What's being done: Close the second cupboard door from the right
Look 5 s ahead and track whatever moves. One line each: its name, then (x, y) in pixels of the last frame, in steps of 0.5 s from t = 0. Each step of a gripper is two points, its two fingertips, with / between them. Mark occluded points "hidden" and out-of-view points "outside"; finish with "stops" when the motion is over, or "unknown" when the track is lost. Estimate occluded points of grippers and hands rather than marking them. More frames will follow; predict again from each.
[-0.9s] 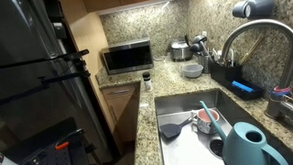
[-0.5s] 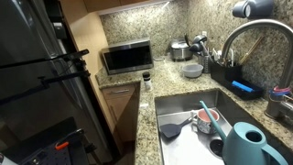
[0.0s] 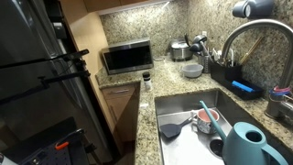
black two-finger gripper: (65, 49)/(69, 46) (64, 49)/(67, 46) (50, 48)/(49, 37) (43, 41)/(39, 26) (45, 32)/(47, 18) (41, 32)/(51, 19) (40, 31)/(50, 17) (40, 25)/(45, 11) (41, 19)/(42, 6) outside outside

